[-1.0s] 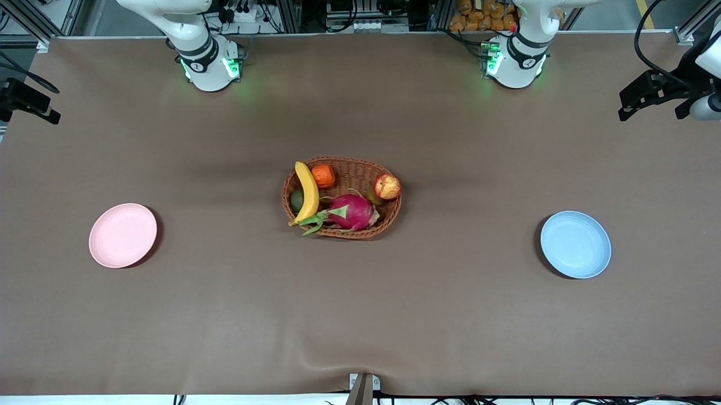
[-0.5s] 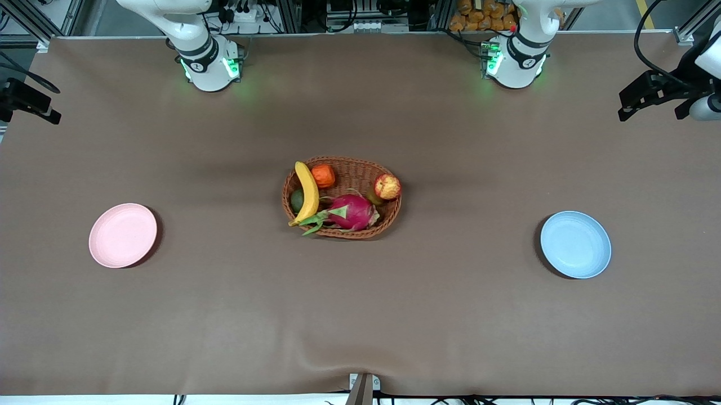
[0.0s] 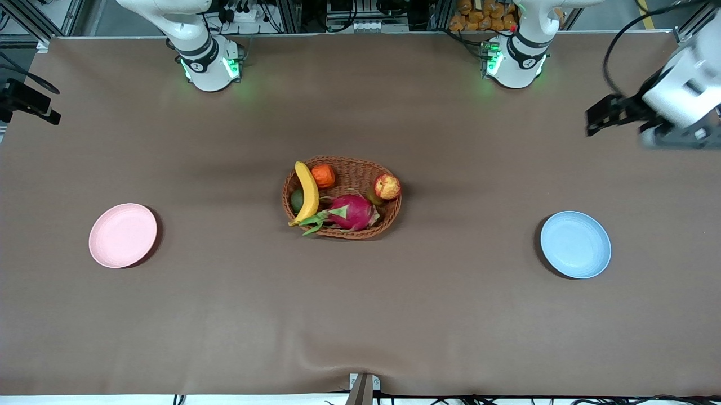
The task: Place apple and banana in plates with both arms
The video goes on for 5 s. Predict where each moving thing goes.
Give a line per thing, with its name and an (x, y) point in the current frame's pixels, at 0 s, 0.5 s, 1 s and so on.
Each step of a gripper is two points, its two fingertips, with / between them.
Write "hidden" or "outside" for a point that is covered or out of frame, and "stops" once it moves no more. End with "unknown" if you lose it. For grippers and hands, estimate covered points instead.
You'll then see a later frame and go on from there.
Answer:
red-yellow apple: (388, 187) (388, 187) (388, 187) (388, 187) (388, 187) (388, 187) (395, 186) (520, 209) (557, 231) (575, 237) (572, 247)
yellow banana: (308, 194) (308, 194) (308, 194) (308, 194) (308, 194) (308, 194) (308, 194) (308, 194) (308, 194) (304, 199) (280, 205)
robot's left gripper: (588, 133)/(636, 134) (499, 166)/(539, 166) (437, 188)/(473, 185) (395, 194)/(426, 190) (378, 194)/(407, 189) (377, 189)/(401, 184) (393, 186)/(415, 182) (518, 209)/(539, 208) (553, 230)/(571, 231) (573, 238)/(587, 241) (573, 237)/(592, 243)
robot's right gripper: (13, 119)/(58, 121) (32, 126)/(76, 127) (96, 162)/(136, 157) (193, 188)/(229, 176) (250, 194)/(282, 182) (274, 190)/(305, 182) (282, 192)/(312, 185) (296, 191)/(325, 185) (304, 192)/(321, 189) (304, 198)/(316, 195) (287, 202)/(300, 199)

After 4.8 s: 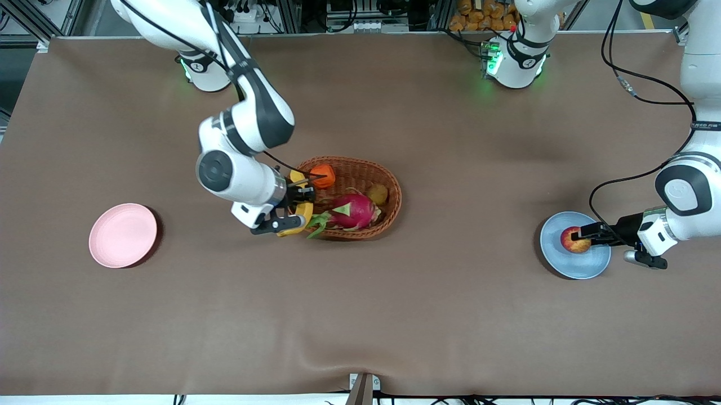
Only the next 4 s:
red-yellow apple: (576, 240) (568, 255) stops
yellow banana: (301, 205) (255, 206) (169, 204) (112, 198) (119, 224) (129, 237) stops
robot's left gripper: (574, 238)/(588, 243) (578, 234)/(596, 239) (578, 227)/(597, 228) (564, 217)/(592, 215) (569, 208)/(605, 205) (587, 195)/(630, 195) (599, 167)/(649, 167) (606, 132)/(656, 129) (620, 125)/(669, 120)
robot's right gripper: (299, 202)/(312, 199) (255, 202)/(268, 200) (169, 201)/(182, 200) (107, 197)/(119, 196) (119, 223)/(130, 222) (113, 232)/(129, 230) (89, 234)/(120, 226) (126, 213)/(161, 205) (73, 185)/(113, 178)

